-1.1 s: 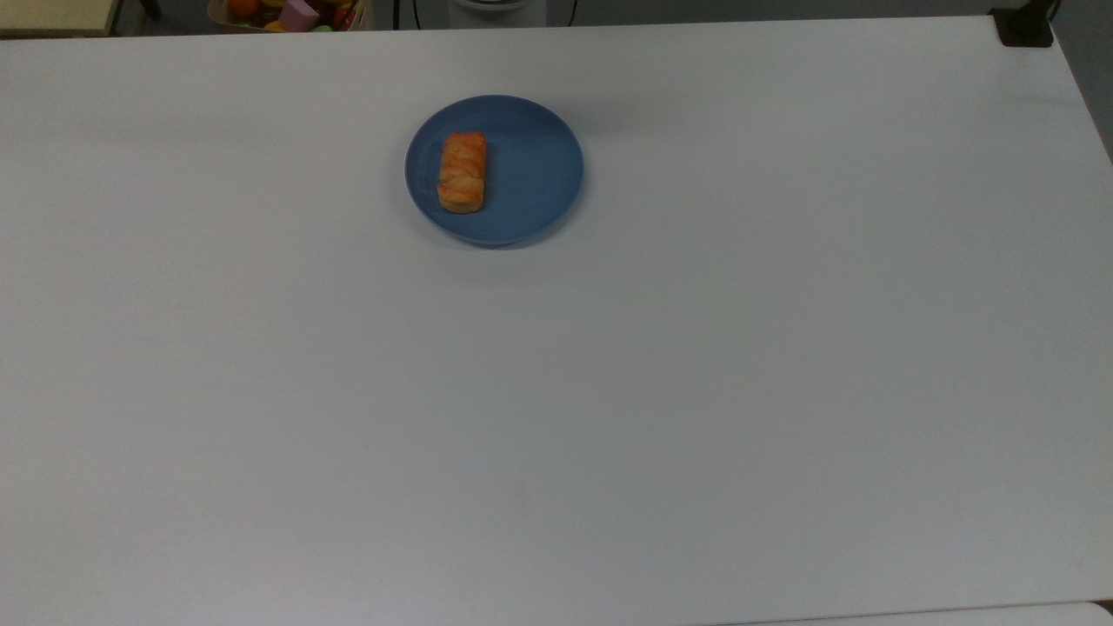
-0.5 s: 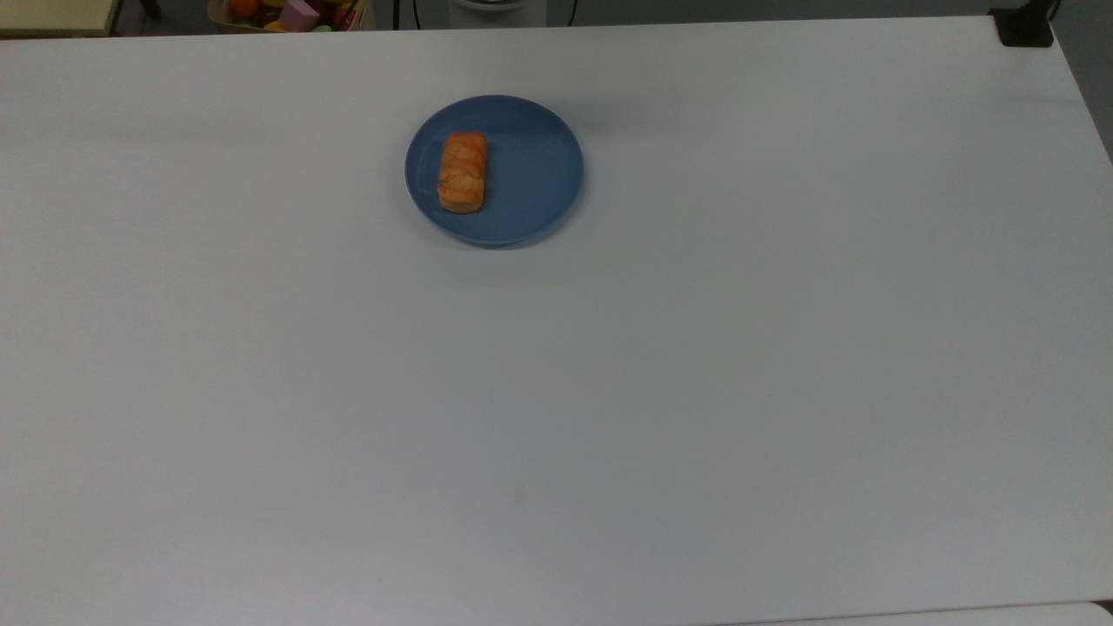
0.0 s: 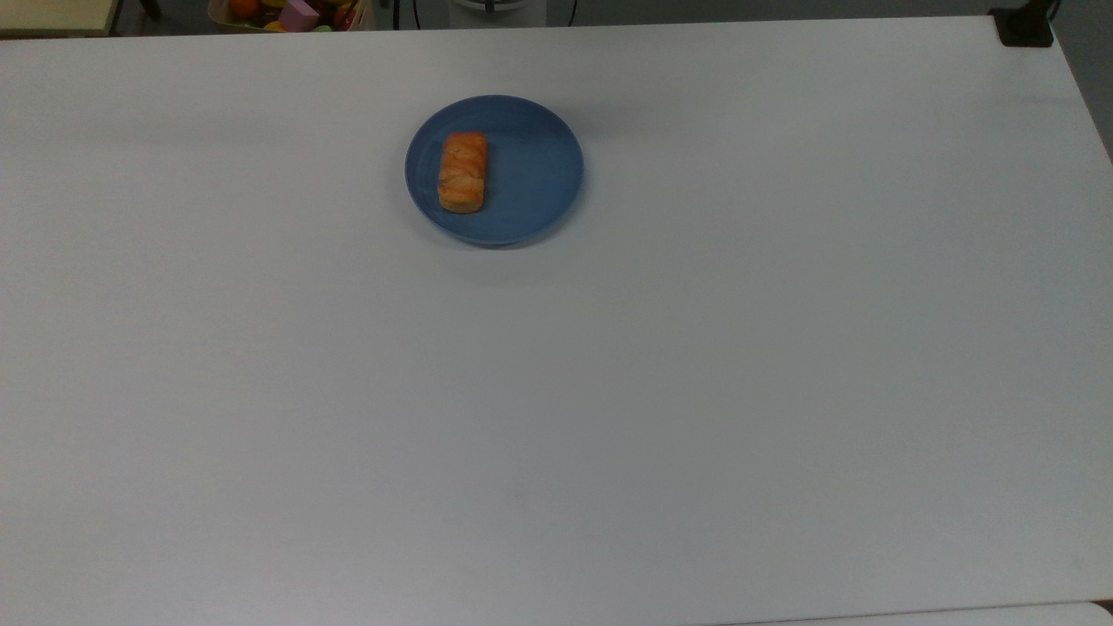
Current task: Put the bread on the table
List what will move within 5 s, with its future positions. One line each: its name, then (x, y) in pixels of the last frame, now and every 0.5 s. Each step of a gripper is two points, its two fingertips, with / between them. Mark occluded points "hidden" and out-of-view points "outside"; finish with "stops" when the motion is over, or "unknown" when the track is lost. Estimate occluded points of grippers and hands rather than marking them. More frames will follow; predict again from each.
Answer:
golden bread loaf: (463, 172) (463, 172) (463, 172) (463, 172) (462, 173) (457, 173) (457, 167) (442, 97) (439, 31) (599, 7) (763, 2)
black two-finger gripper: (384, 7)/(490, 12) (411, 83)/(505, 86) (425, 129)/(510, 131) (428, 160)/(505, 164) (428, 176)/(494, 179) (438, 182)/(477, 183) (448, 175)/(465, 173) (430, 98)/(451, 94) (423, 28)/(446, 23) (588, 5)/(611, 0) outside

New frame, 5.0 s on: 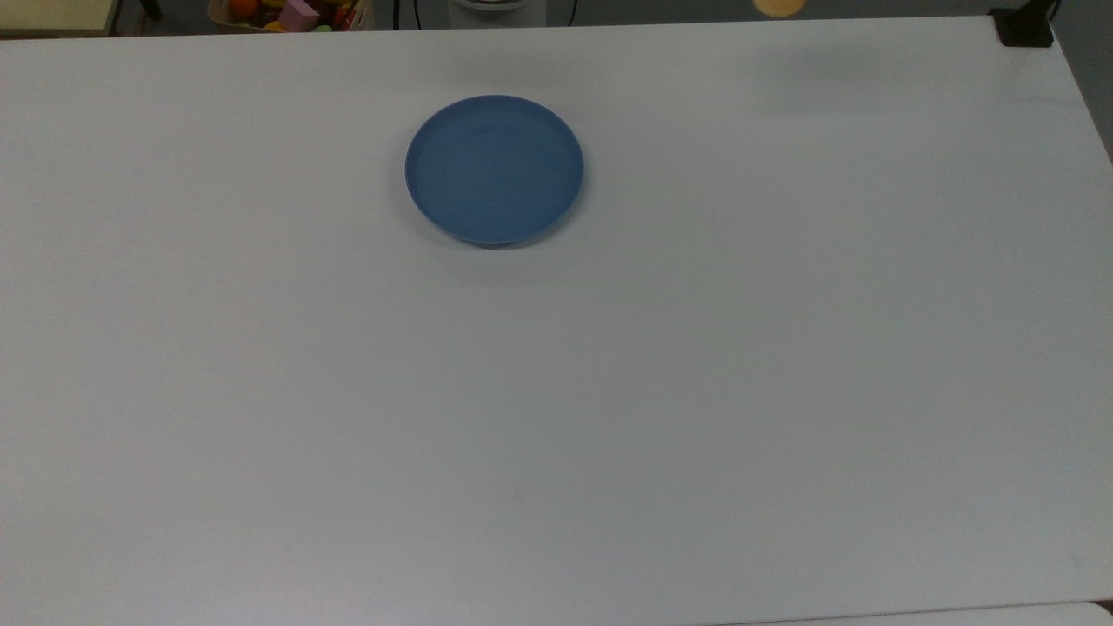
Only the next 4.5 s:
golden bread loaf: (777, 2) (821, 23) (840, 81) (829, 110) (819, 115) stops
black two-finger gripper: outside (812, 24)/(833, 18) (831, 86)/(849, 81) (821, 116)/(840, 111) (798, 121)/(869, 114) (792, 107)/(865, 103) (719, 83)/(800, 81) (534, 56)/(632, 53) outside outside

